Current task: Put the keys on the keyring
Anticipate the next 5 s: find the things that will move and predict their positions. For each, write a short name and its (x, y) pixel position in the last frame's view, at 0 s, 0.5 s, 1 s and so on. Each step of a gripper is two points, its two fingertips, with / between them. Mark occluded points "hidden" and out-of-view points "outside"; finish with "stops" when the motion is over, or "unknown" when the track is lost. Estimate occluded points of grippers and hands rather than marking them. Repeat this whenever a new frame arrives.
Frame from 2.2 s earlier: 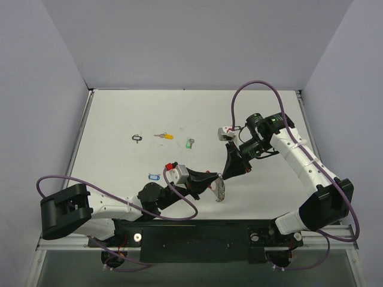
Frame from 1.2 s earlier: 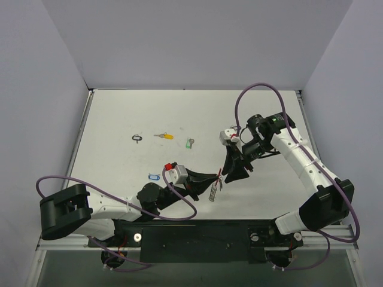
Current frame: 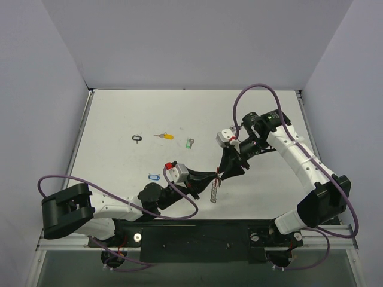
metal keyring with red handle: (215, 186) (215, 187) (223, 194) (223, 185) (223, 186) (224, 188) (225, 189) (225, 190) (225, 190) (224, 193) (224, 188)
robot's left gripper: (217, 173)/(217, 173) (216, 174)/(216, 174) (205, 168)/(213, 180) (212, 169)/(221, 182) (220, 169)/(224, 181) (225, 178)/(226, 185) (228, 178)/(228, 181) (227, 180)/(228, 183) (228, 182)/(228, 182) (226, 183)/(226, 183) (225, 180)/(225, 180)
robot's right gripper: (221, 179)/(218, 173) (218, 177)/(217, 176) (225, 183)/(225, 181) (229, 181)/(228, 179) (229, 182)/(228, 181) (229, 183)/(228, 181) (229, 183)/(228, 182) (229, 184)/(229, 182) (229, 184)/(229, 182) (233, 184)/(232, 176) (233, 193)/(229, 182)

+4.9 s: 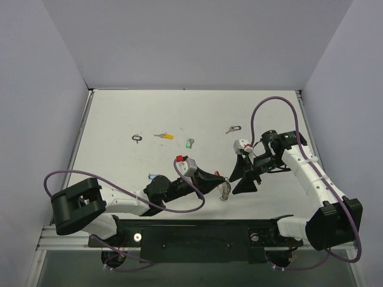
robot's right gripper: (232, 192)/(229, 181) (233, 192)/(230, 182) (232, 189)/(230, 184) (231, 189)/(229, 183) (230, 186)/(229, 184) (229, 188)/(228, 186) (228, 188)/(228, 187) (228, 186)/(228, 185) (225, 187)/(225, 185) (225, 186)/(224, 183) (231, 186)/(228, 178)

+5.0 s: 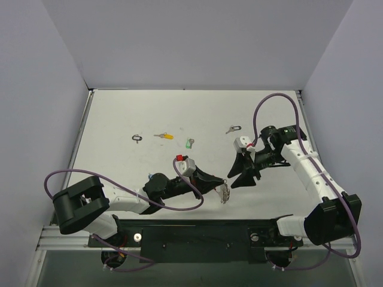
robot's right gripper: (231, 186)/(227, 177) (226, 184)/(225, 182) (226, 182)/(225, 181) (228, 185)/(227, 183) (229, 186)/(228, 184) (228, 187)/(228, 185) (231, 186)/(229, 180) (230, 189)/(227, 181) (228, 189)/(224, 182) (227, 190)/(223, 184) (229, 187)/(225, 180)

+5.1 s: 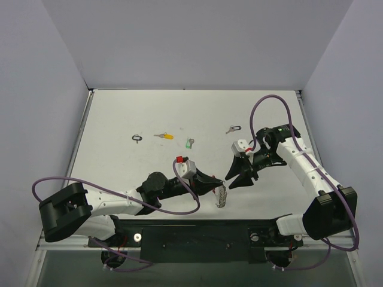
metal keyring with red handle: (220, 191) (220, 193) (221, 193) (222, 194) (222, 194) (227, 189) (281, 170) (269, 162) (269, 152) stops
robot's left gripper: (222, 182)/(222, 182) (223, 184)/(223, 184) (224, 184)/(224, 184) (225, 185)/(225, 185) (224, 183)/(225, 186) (209, 169)/(216, 181) (173, 167)/(185, 175) (169, 169)/(181, 177) (168, 172)/(181, 178) (140, 150)/(154, 145) (126, 141)/(145, 141)
robot's right gripper: (229, 187)/(225, 180) (228, 187)/(225, 181) (227, 188)/(224, 183) (226, 187)/(225, 185) (225, 186)/(225, 184) (232, 180)/(232, 178) (279, 161)/(280, 160) (281, 147)/(282, 146) (274, 133)/(280, 132) (282, 139)/(300, 141) (290, 137)/(309, 148)

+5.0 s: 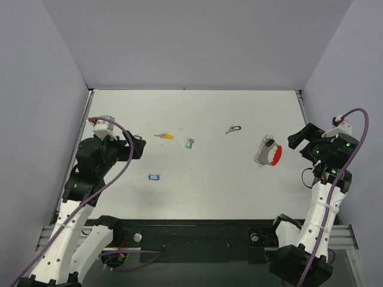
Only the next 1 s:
robot's left gripper: (126, 141)/(144, 141) (123, 149)/(142, 150) (123, 149)/(142, 150)
robot's right gripper: (290, 137)/(310, 148) (289, 134)/(307, 146) (286, 136)/(302, 148)

